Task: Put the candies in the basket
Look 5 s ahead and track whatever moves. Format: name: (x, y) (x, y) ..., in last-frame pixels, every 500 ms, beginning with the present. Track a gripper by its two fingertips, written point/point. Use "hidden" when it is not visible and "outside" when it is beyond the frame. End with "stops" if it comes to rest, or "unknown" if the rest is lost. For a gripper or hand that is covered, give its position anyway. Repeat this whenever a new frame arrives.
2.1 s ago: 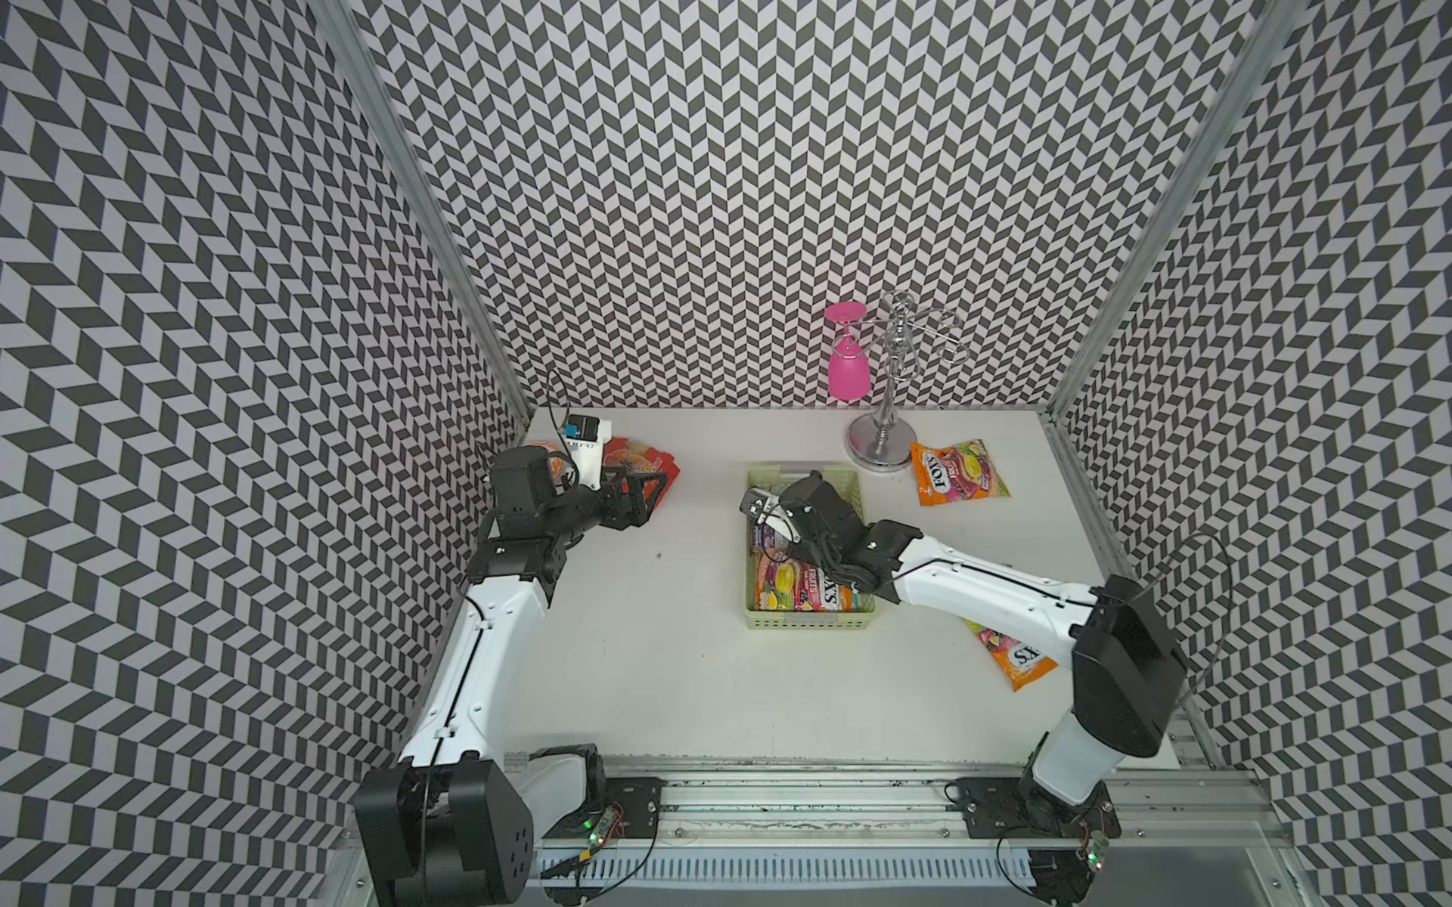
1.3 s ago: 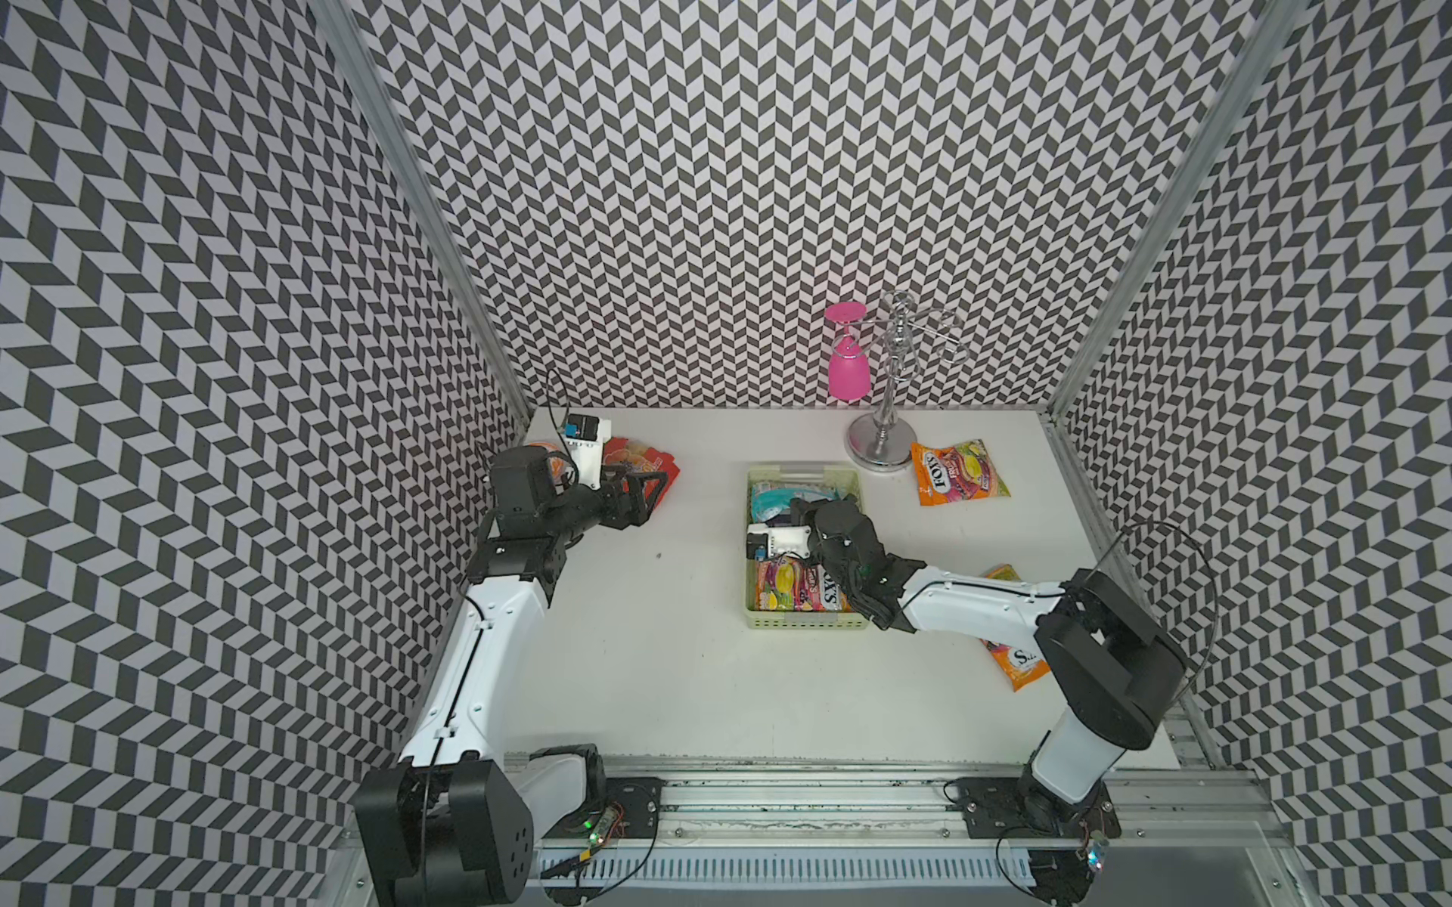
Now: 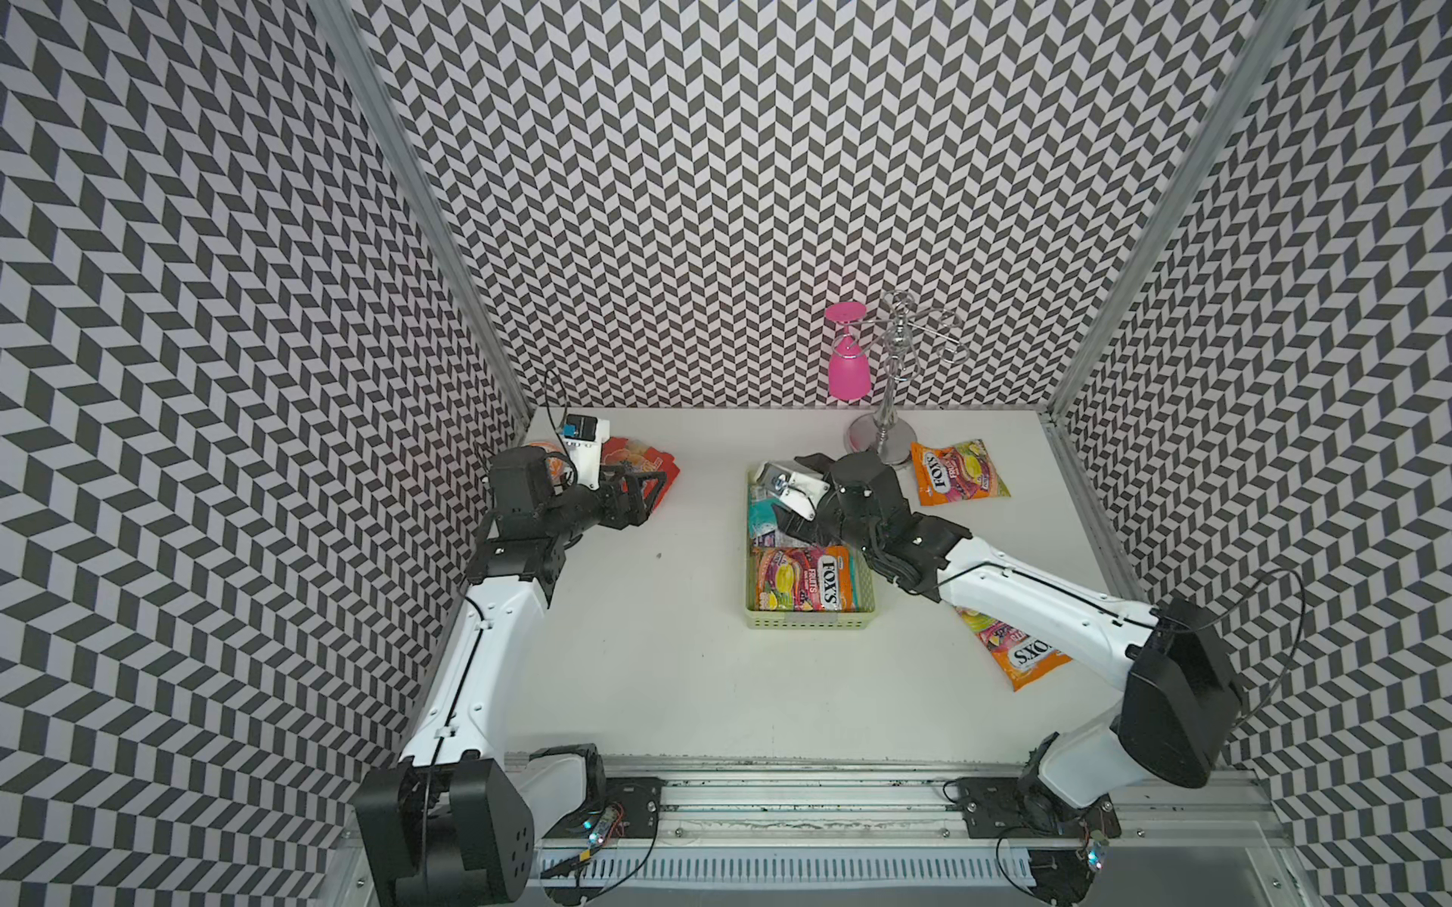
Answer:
orange Fox's candy bag: (1012, 626) (1012, 626) (1012, 626) (1012, 626) (1012, 626) (1012, 626) (1007, 622) (993, 611) (965, 587) (957, 578) (953, 574)
robot's right gripper: (776, 502)/(799, 460) (760, 481)/(787, 469) (771, 518)/(797, 511) (849, 477)/(889, 476) (956, 548)/(1011, 571) (1037, 569)/(1083, 618) (1030, 619)/(1062, 677) (973, 592)/(1004, 641) (919, 576)/(955, 615) (968, 554)/(1010, 592) (958, 566)/(989, 594)

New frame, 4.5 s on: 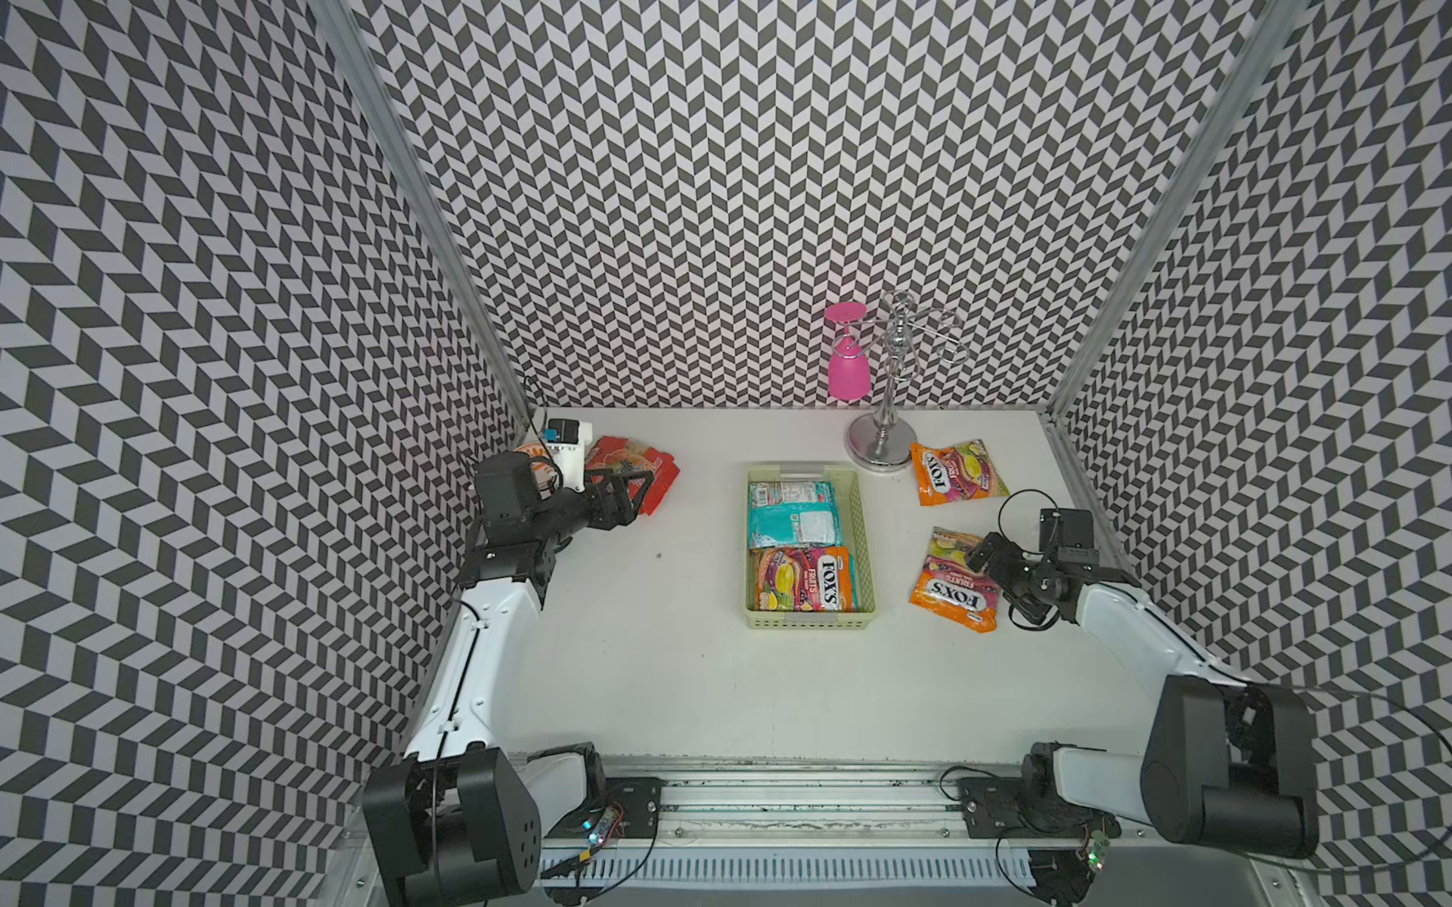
orange Fox's candy bag: (957, 578) (953, 574) (948, 569) (948, 571) (949, 570) (946, 554) (911, 523) (856, 514) (817, 544) (809, 573) (803, 574)
robot's left gripper: (612, 472)/(650, 475) (615, 473)/(653, 478) (615, 474)/(653, 478) (616, 474)/(653, 478) (616, 473)/(653, 478) (617, 473)/(655, 479) (649, 477)/(687, 503) (673, 508)/(704, 544) stops
robot's right gripper: (966, 556)/(1008, 593) (958, 566)/(988, 593) (971, 578)/(972, 579) (967, 568)/(992, 586) (963, 594)/(979, 606) (977, 564)/(978, 565) (932, 512)/(934, 512) (862, 512)/(863, 510) (846, 536)/(846, 534) (838, 556)/(838, 554) (825, 566)/(825, 564)

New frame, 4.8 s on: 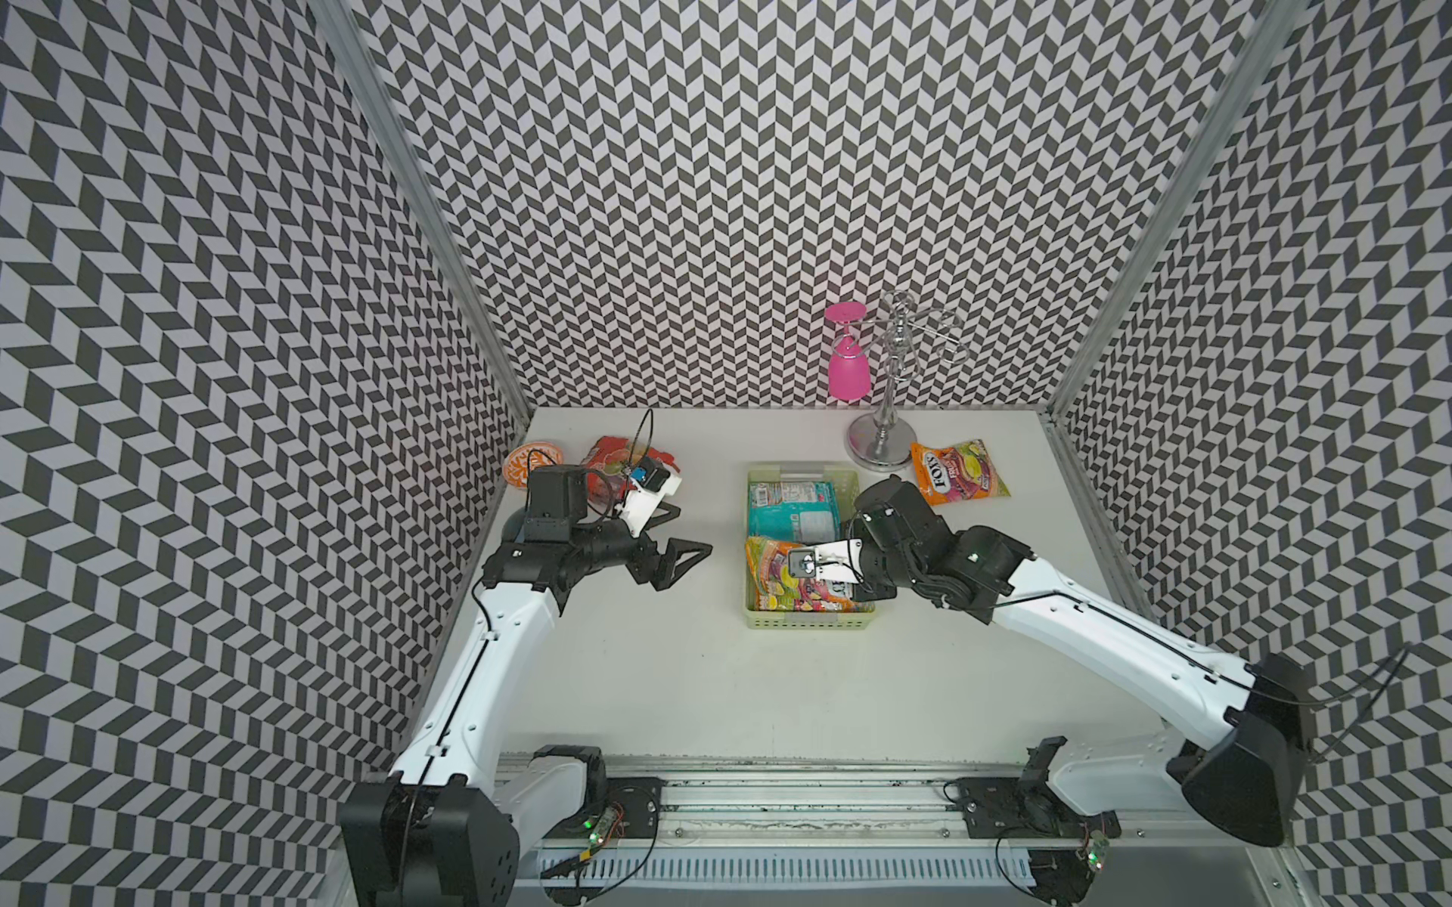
robot's left gripper: (681, 512)/(711, 549) (681, 512)/(711, 549) (681, 511)/(711, 548) (680, 511)/(711, 548) (680, 511)/(711, 548) (681, 511)/(711, 547) (681, 511)/(711, 547) (674, 506)/(708, 539) (640, 491)/(686, 509) (608, 471)/(654, 474) (627, 475)/(668, 485)
robot's right gripper: (830, 555)/(830, 554) (820, 580)/(820, 542) (791, 544)/(805, 507) (777, 536)/(800, 517) (774, 548)/(796, 530) (779, 535)/(805, 517) (773, 565)/(795, 546) (778, 545)/(803, 524) (785, 589)/(810, 568) (806, 539)/(837, 516) (880, 539)/(926, 521)

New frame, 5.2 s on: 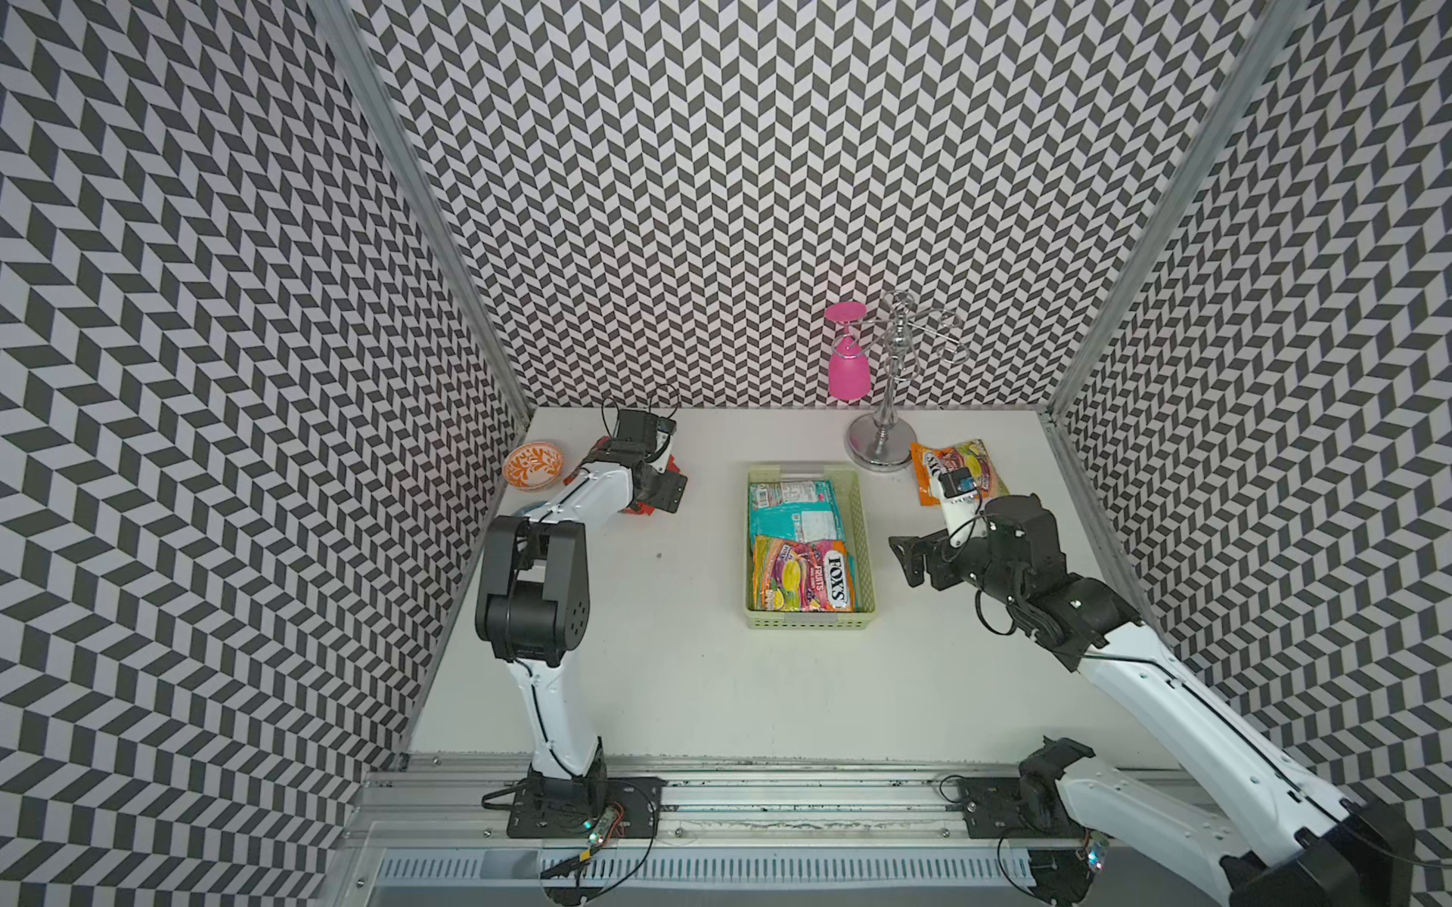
red candy bag: (635, 474) (625, 471) (630, 467) (665, 453) (714, 447) (752, 471) (790, 496) (811, 510) (806, 505) stops
robot's left gripper: (635, 480)/(674, 493) (630, 487)/(651, 499) (638, 489)/(639, 490) (665, 442)/(666, 443) (723, 435)/(724, 435) (773, 462)/(777, 463) (772, 448)/(801, 455) (701, 464)/(737, 475) (669, 475)/(711, 498) (668, 481)/(709, 508) (669, 484)/(711, 515)
robot's right gripper: (892, 540)/(946, 520) (900, 538)/(954, 521) (900, 537)/(954, 521) (882, 529)/(925, 521) (866, 525)/(898, 521) (861, 529)/(892, 527) (851, 517)/(882, 519) (838, 525)/(866, 532) (839, 517)/(840, 517) (828, 502)/(829, 502) (823, 497)/(842, 494)

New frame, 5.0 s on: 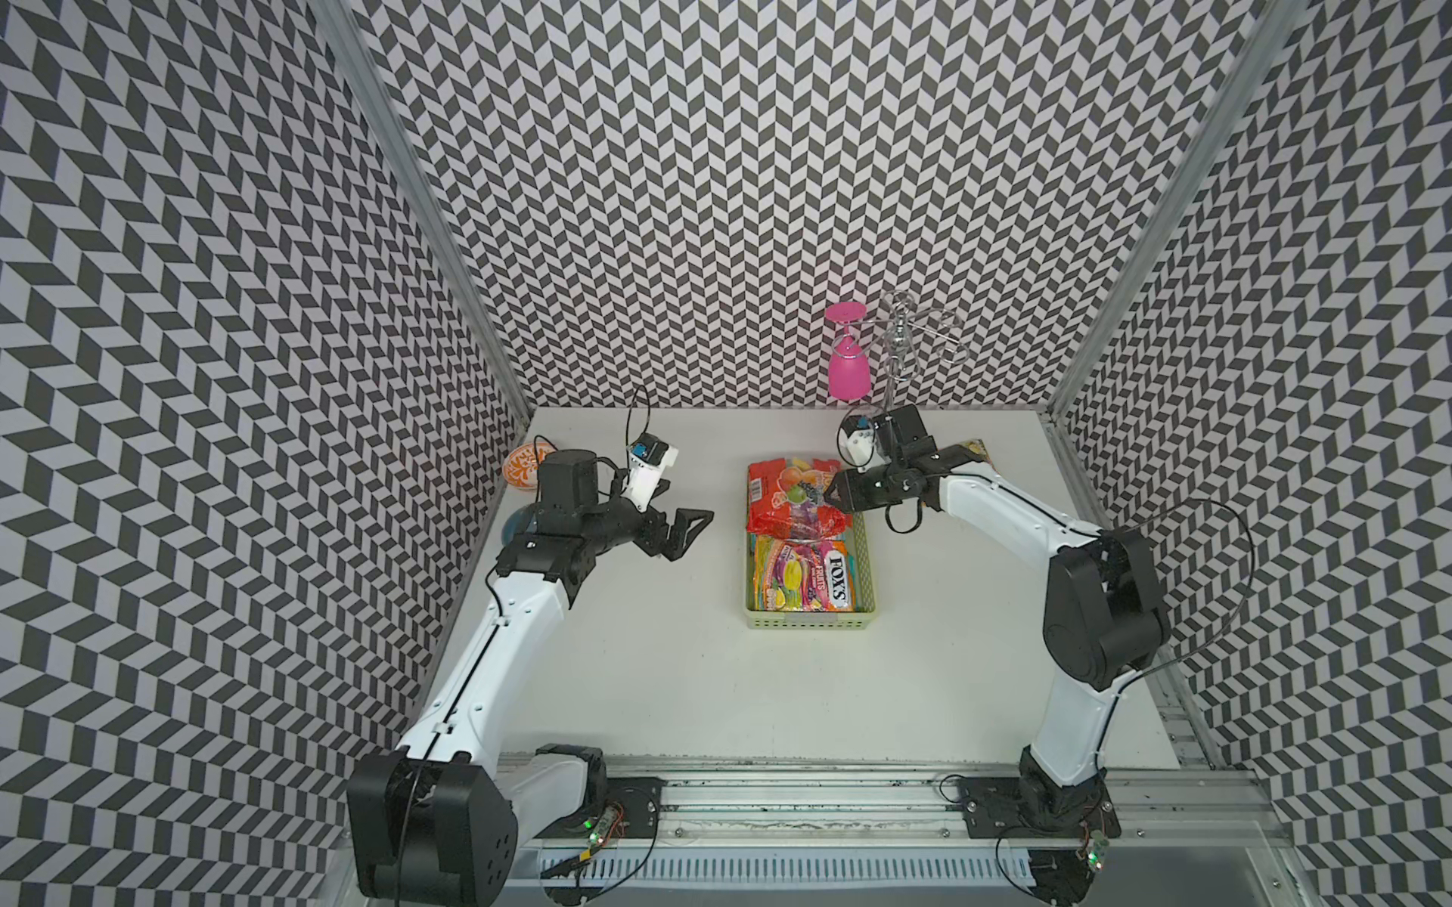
robot's left gripper: (669, 484)/(711, 515) (668, 484)/(710, 516) (669, 486)/(710, 518) (668, 486)/(709, 518) (668, 486)/(709, 518) (668, 486)/(710, 518) (668, 485)/(710, 518) (668, 485)/(710, 518) (668, 485)/(710, 517) (669, 486)/(710, 519) (678, 505)/(714, 546)
robot's right gripper: (823, 497)/(842, 494) (782, 474)/(804, 467) (785, 487)/(810, 475) (885, 430)/(936, 427) (914, 450)/(965, 454) (912, 487)/(962, 484) (909, 476)/(957, 470) (917, 479)/(942, 475) (938, 480)/(939, 480) (958, 477)/(960, 477) (962, 486)/(964, 486)

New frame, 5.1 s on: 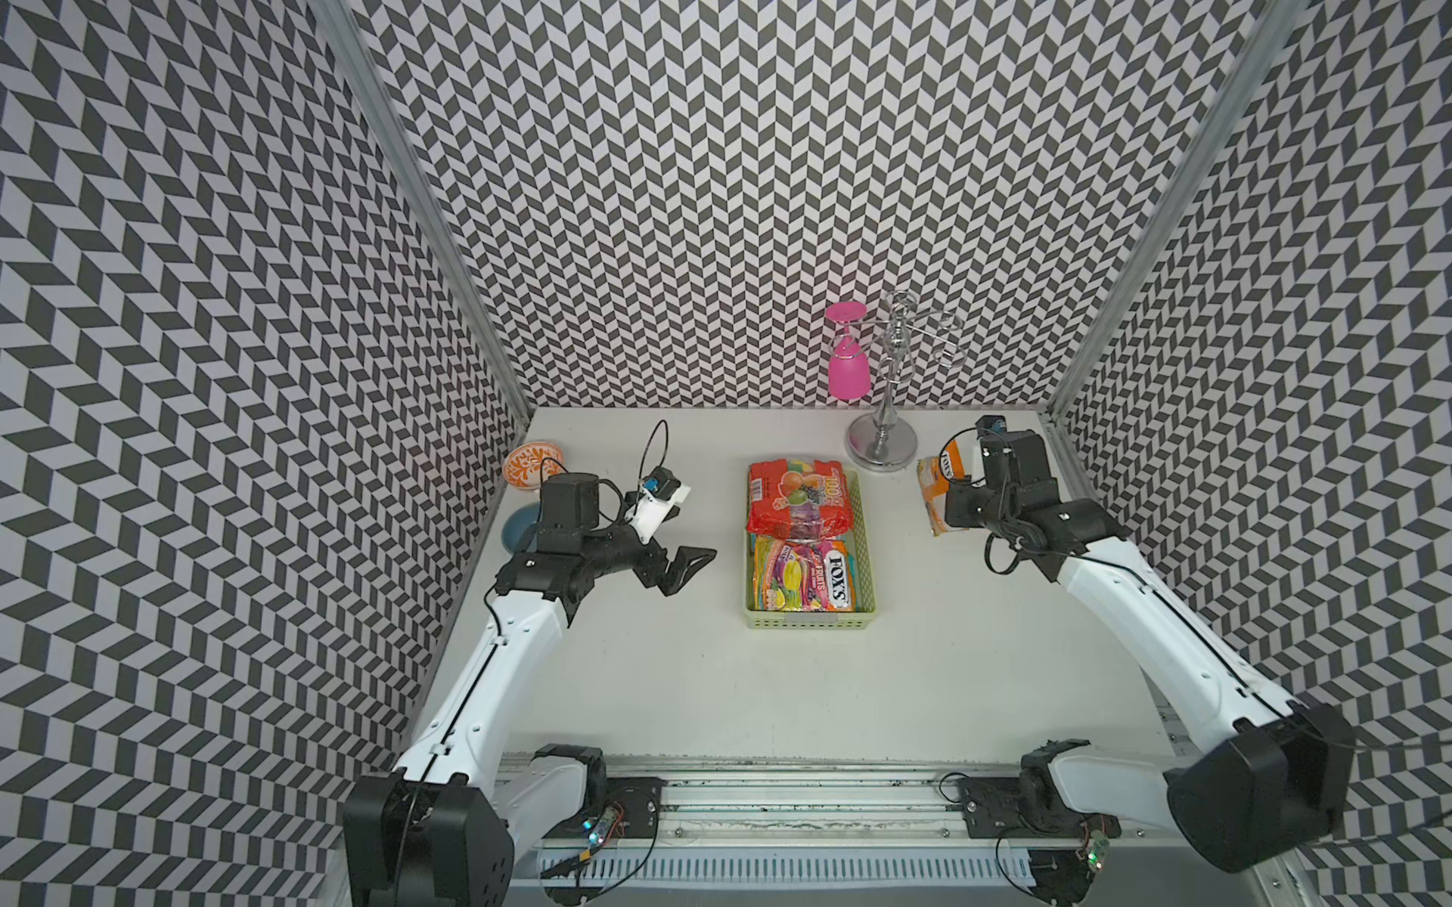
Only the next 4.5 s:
orange Fox's candy bag: (951, 485) (921, 526) (815, 535) (779, 531) (787, 542) (801, 563) stops
robot's left gripper: (679, 511)/(714, 553) (679, 515)/(714, 557) (679, 513)/(714, 555) (679, 513)/(714, 555) (679, 513)/(714, 555) (679, 513)/(714, 555) (680, 514)/(715, 555) (680, 514)/(715, 554) (663, 508)/(706, 539) (629, 507)/(682, 524)
robot's right gripper: (960, 490)/(962, 490) (916, 516)/(918, 516) (803, 525)/(804, 525) (769, 533)/(771, 533) (764, 533)/(765, 533) (837, 566)/(838, 566) (836, 580)/(846, 580) (820, 554)/(838, 552) (810, 562)/(827, 558) (880, 492)/(934, 483)

